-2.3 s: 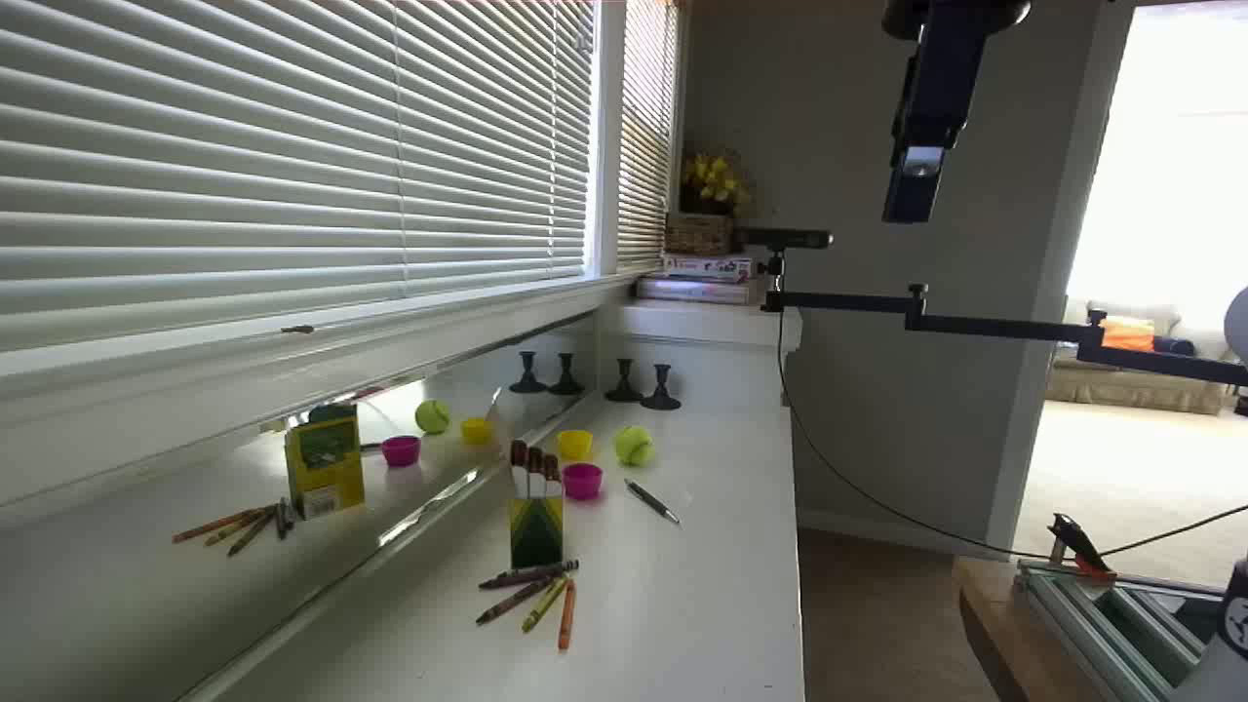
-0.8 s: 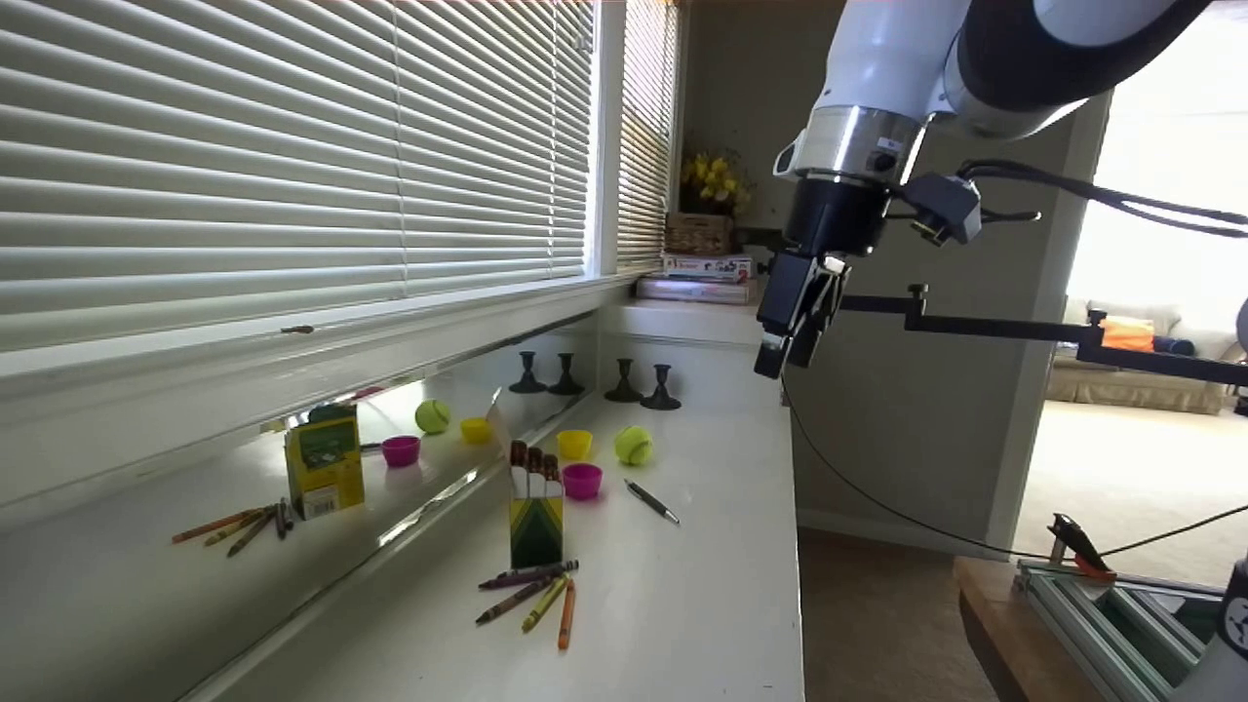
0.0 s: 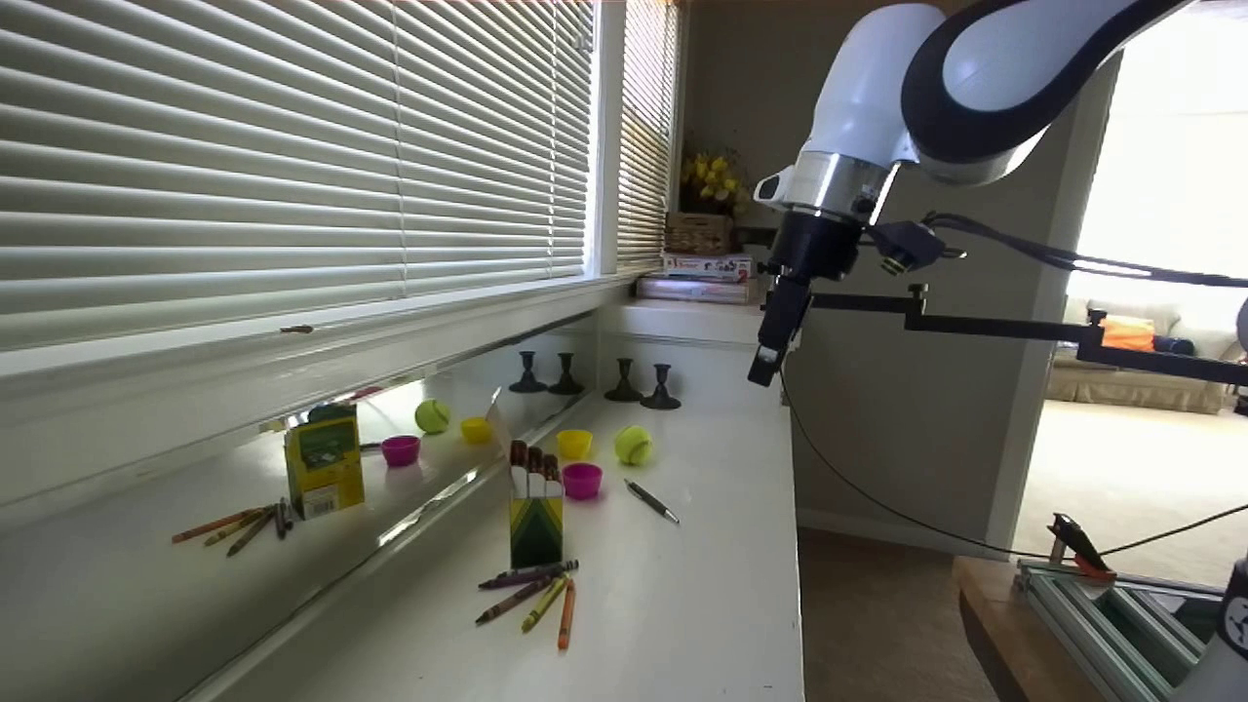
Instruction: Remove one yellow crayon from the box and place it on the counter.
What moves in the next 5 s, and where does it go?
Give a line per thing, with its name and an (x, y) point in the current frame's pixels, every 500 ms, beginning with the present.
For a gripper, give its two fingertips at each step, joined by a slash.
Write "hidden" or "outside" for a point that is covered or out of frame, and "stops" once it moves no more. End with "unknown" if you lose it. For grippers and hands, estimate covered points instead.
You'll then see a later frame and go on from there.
gripper: (768, 371)/(757, 383) (747, 381)/(752, 401) (737, 375)/(742, 398) (692, 362)/(697, 390) (687, 361)/(691, 389) (656, 362)/(661, 392) (602, 373)/(605, 399) (596, 385)/(598, 413) (590, 412)/(596, 445) (584, 425)/(586, 446) (570, 439)/(570, 448)

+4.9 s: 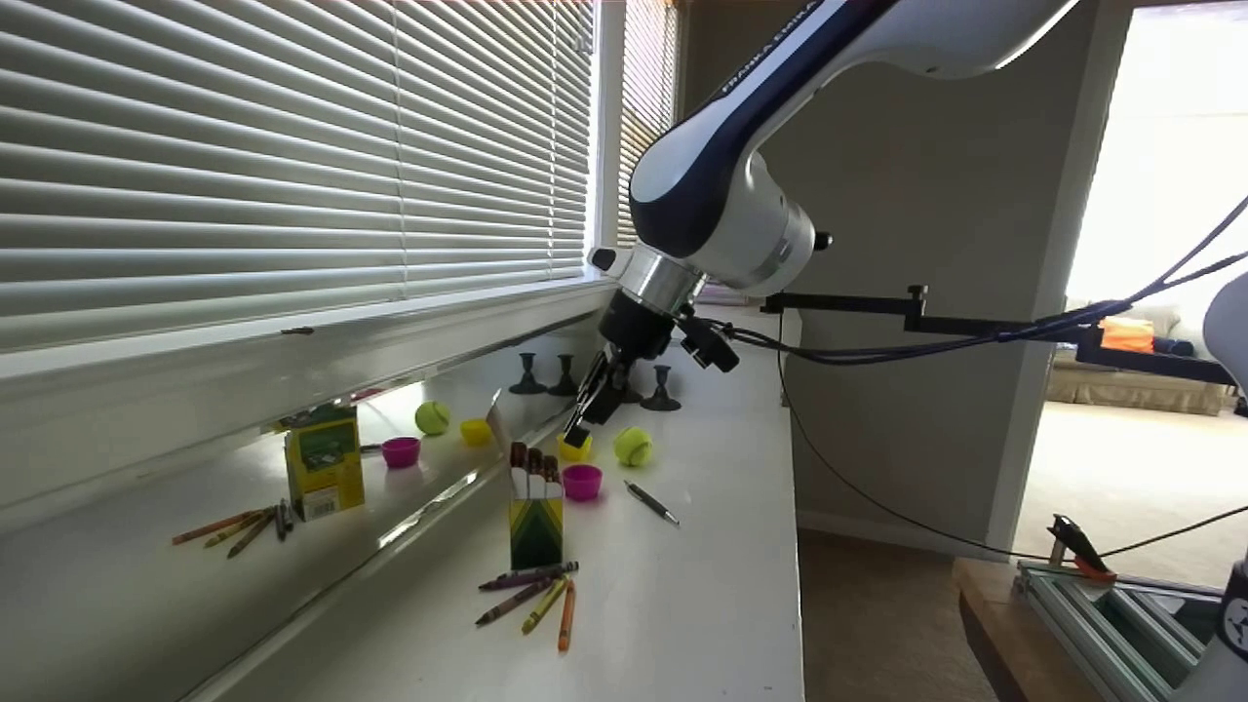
yellow crayon: (552, 501) (552, 501) (552, 501) (552, 501) (552, 501) (553, 487) (559, 436) (585, 405) (649, 445) (684, 484) (660, 519)
gripper: (573, 435)/(573, 444) (562, 455)/(563, 466) (549, 464)/(550, 471) (548, 466)/(549, 469) (549, 467)/(549, 469) (550, 459)/(550, 460) (559, 403)/(559, 403) (577, 336)/(577, 337) (650, 374)/(651, 375) (677, 463)/(679, 464) (668, 517)/(669, 518)

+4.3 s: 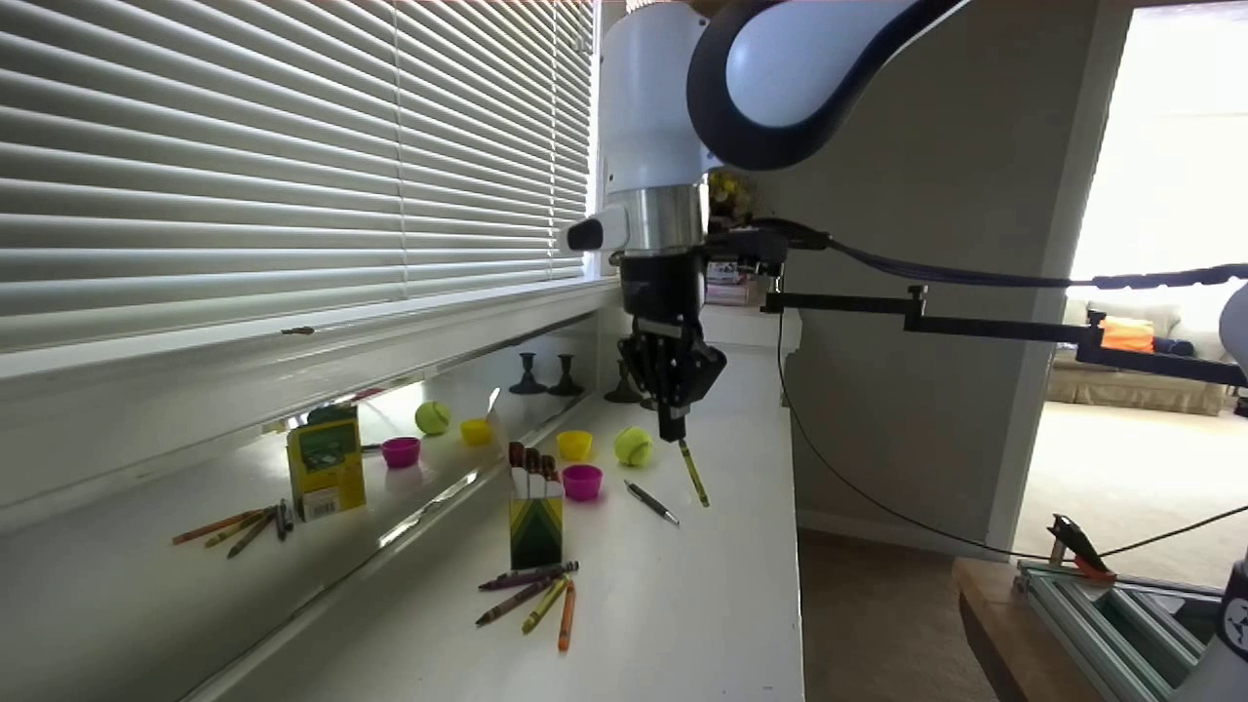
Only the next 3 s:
yellow crayon: (692, 472) (668, 507) (644, 543) (623, 571) stops
gripper: (671, 435)/(673, 436) (676, 503)/(678, 504) (636, 550)/(638, 551) (571, 581)/(577, 588) (555, 549)/(583, 586) (595, 406)/(609, 444) (612, 374)/(613, 406)

